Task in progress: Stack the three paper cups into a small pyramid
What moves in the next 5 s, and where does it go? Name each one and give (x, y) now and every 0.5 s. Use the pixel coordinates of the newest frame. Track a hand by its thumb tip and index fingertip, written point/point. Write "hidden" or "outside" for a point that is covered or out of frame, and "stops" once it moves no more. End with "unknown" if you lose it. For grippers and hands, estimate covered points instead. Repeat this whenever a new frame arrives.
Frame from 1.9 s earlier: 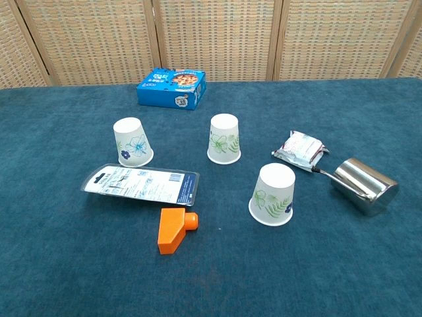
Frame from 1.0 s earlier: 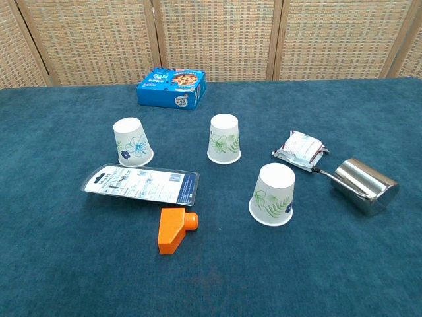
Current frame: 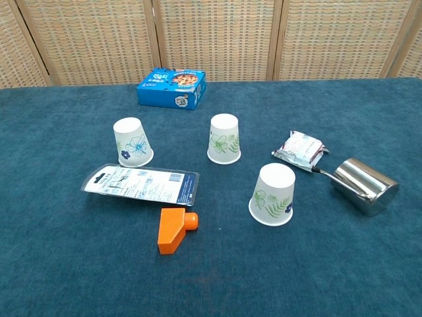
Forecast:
paper cup with blue flower: (133, 143) (133, 143) (133, 143) (133, 143) (134, 143) (135, 134) (154, 113) (222, 120) (235, 137) (237, 157) (216, 170)
left robot hand: outside (50, 115)/(82, 71) (87, 129)/(116, 92) (114, 139)/(139, 108) (122, 142)/(140, 117) (124, 133)/(140, 111) (141, 112)/(160, 88) (208, 120)/(230, 91) (224, 136)/(244, 109) (227, 156)/(249, 130) (205, 169)/(229, 144)

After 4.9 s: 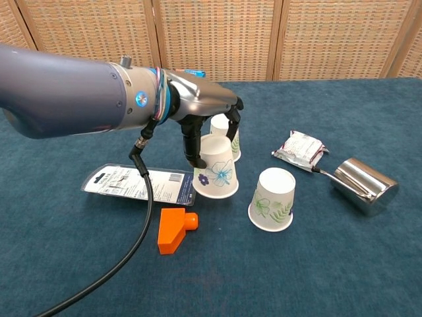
paper cup with blue flower: (216, 167) (217, 182) (218, 195) (219, 200) stops
left robot hand: (205, 166)/(228, 141) (207, 181)/(231, 156) (209, 194)/(234, 169) (210, 199)/(238, 172) (212, 194)/(247, 160) (196, 156)/(237, 106) (93, 117)/(131, 43) outside outside outside outside
right robot hand: outside outside outside outside outside outside outside outside outside (290, 113)/(257, 40) (235, 114)/(209, 67)

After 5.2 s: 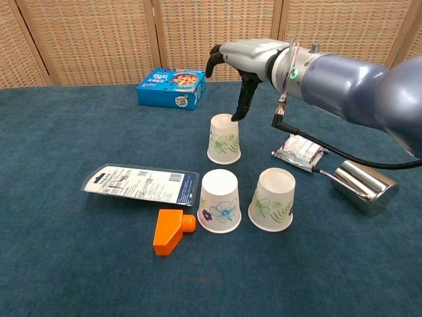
paper cup with green flower: (224, 139) (224, 139) (224, 139) (222, 133) (223, 118) (237, 119) (260, 142) (264, 155) (254, 160) (249, 162) (247, 162)
right robot hand: (232, 120)/(208, 77) (235, 141)/(212, 105) (235, 143)/(219, 115) (231, 136)/(216, 108) (235, 122)/(217, 89) (252, 124)/(229, 86) (277, 148)/(252, 108) (281, 161)/(255, 121) (271, 165)/(245, 124) (266, 166)/(239, 128) (282, 165)/(238, 103)

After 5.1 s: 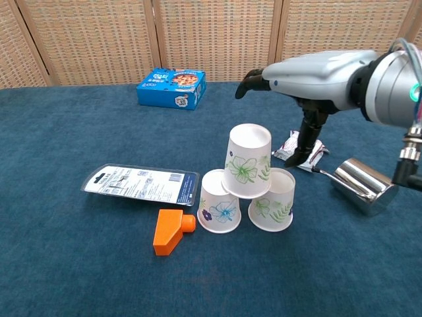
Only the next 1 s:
right robot hand: (286, 165)/(237, 97) (378, 136)/(328, 66) outside

